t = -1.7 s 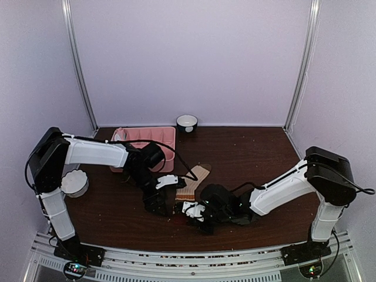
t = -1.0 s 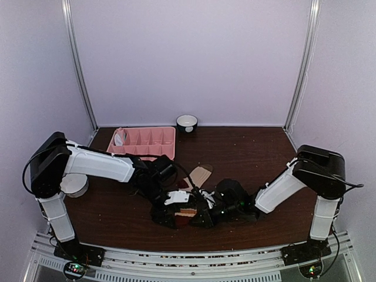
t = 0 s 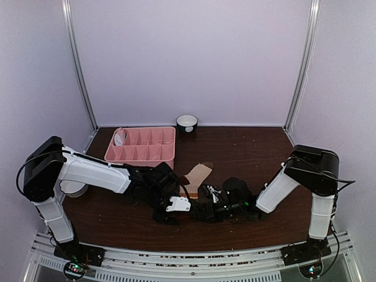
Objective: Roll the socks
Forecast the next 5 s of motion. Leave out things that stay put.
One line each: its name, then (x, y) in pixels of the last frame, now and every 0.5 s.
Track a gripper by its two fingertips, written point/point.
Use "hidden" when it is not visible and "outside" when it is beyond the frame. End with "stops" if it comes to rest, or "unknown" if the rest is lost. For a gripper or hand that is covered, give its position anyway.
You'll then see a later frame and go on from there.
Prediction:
robot's left gripper: (181, 211)/(178, 225) (183, 215)/(183, 216) (178, 214)/(178, 214) (177, 217)/(177, 218) (176, 218)/(176, 218) (175, 218)/(175, 218) (174, 218)/(174, 218) (169, 206)/(168, 214) (172, 210)/(170, 219) (176, 209)/(175, 214) (179, 212)/(179, 213)
robot's right gripper: (191, 217)/(192, 217) (192, 217)/(193, 217) (202, 212)/(216, 202) (203, 222)/(215, 206) (182, 224)/(186, 211) (182, 224)/(185, 213) (182, 218)/(183, 215) (184, 220)/(184, 220) (183, 216)/(183, 216) (183, 217)/(183, 217) (185, 219)/(188, 218)

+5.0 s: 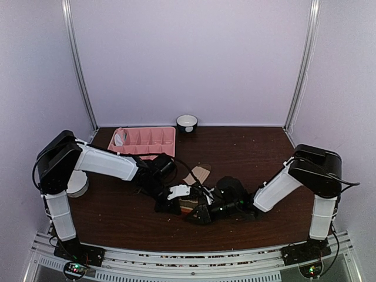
beige striped sock: (190, 190) (192, 191) (192, 193) (192, 193) (191, 194) (190, 194) (189, 195) stops
robot's left gripper: (179, 213)/(179, 213) (181, 214)/(181, 214) (181, 217)/(181, 218) (181, 220)/(181, 220) (180, 220)/(180, 220) (179, 220)/(179, 221) (172, 204)/(171, 210) (173, 193)/(170, 210) (179, 212)/(174, 225) (179, 219)/(179, 220) (180, 218)/(179, 219)
robot's right gripper: (185, 219)/(189, 218) (203, 229)/(211, 220) (208, 224)/(226, 205) (186, 229)/(189, 213) (186, 229)/(187, 219) (187, 224)/(187, 220) (184, 225)/(184, 223) (186, 227)/(186, 226) (186, 223)/(186, 223) (185, 224)/(188, 223) (202, 219)/(211, 214)

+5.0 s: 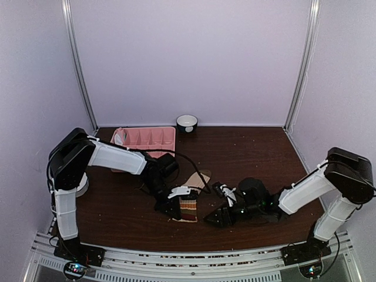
robot's left gripper: (180, 218)/(179, 219) (178, 221)/(178, 222) (179, 222)/(179, 222) (179, 222)/(179, 222) (179, 222)/(178, 223) (170, 206)/(166, 220) (152, 164)/(158, 180) (154, 172)/(155, 191) (175, 212)/(168, 226) (179, 217)/(178, 221) (181, 219)/(180, 220)
robot's right gripper: (204, 219)/(213, 213) (226, 201)/(244, 195) (193, 229)/(200, 209) (185, 231)/(187, 217) (185, 224)/(186, 221) (183, 226)/(183, 224) (184, 226)/(185, 225) (186, 225)/(186, 224) (186, 224)/(186, 223) (186, 223)/(187, 222) (202, 221)/(208, 215)

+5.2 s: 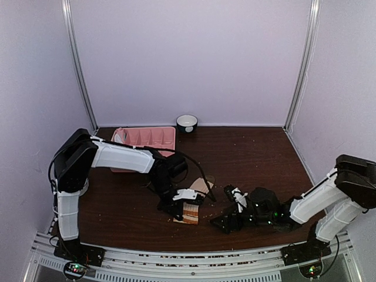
robot's left gripper: (181, 219)/(181, 220) (180, 221)/(180, 222) (177, 224)/(177, 225) (177, 225)/(177, 225) (174, 220)/(173, 223) (170, 208)/(166, 216) (177, 214)/(173, 223) (178, 220)/(177, 220) stops
robot's right gripper: (211, 221)/(224, 211) (224, 220)/(241, 207) (190, 234)/(193, 220) (182, 232)/(183, 221) (181, 227)/(182, 223) (183, 226)/(183, 225) (184, 220)/(184, 220) (189, 221)/(190, 221) (208, 230)/(218, 219) (213, 234)/(228, 213) (183, 232)/(187, 215)

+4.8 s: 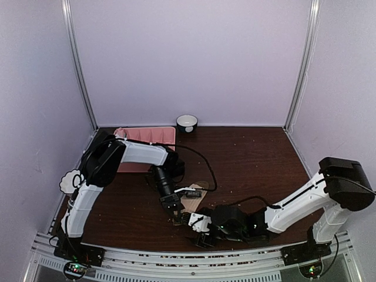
robot's left gripper: (178, 221)/(178, 221) (178, 220)/(178, 221) (173, 209)/(172, 215) (172, 206)/(170, 212) (178, 211)/(175, 219) (178, 214)/(177, 216) (181, 215)/(181, 216) (182, 215)/(182, 216) (182, 214)/(182, 215) (181, 216)/(181, 216) (180, 217)/(180, 217)
robot's right gripper: (187, 237)/(193, 216) (184, 225)/(186, 214) (183, 223)/(183, 221) (182, 219)/(183, 217) (181, 217)/(182, 216) (182, 217)/(184, 215) (191, 218)/(196, 213) (198, 218)/(207, 209) (221, 211)/(236, 205) (200, 224)/(210, 207) (186, 225)/(189, 213)

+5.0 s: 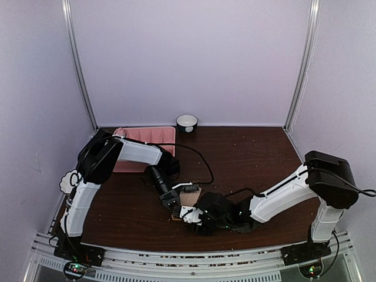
robot's left gripper: (180, 217)/(180, 217) (178, 216)/(178, 217) (169, 196)/(167, 203) (171, 208)/(167, 216) (177, 208)/(173, 218) (177, 211)/(176, 212) (184, 215)/(183, 216) (184, 218)/(183, 218) (181, 218)/(181, 218) (178, 219)/(178, 219) (177, 220)/(177, 220)
robot's right gripper: (186, 225)/(189, 213) (184, 218)/(185, 214) (182, 220)/(182, 217) (182, 217)/(183, 215) (182, 217)/(183, 216) (183, 218)/(185, 215) (192, 219)/(196, 214) (207, 215)/(221, 203) (207, 221)/(221, 204) (202, 226)/(210, 209) (186, 229)/(189, 215)

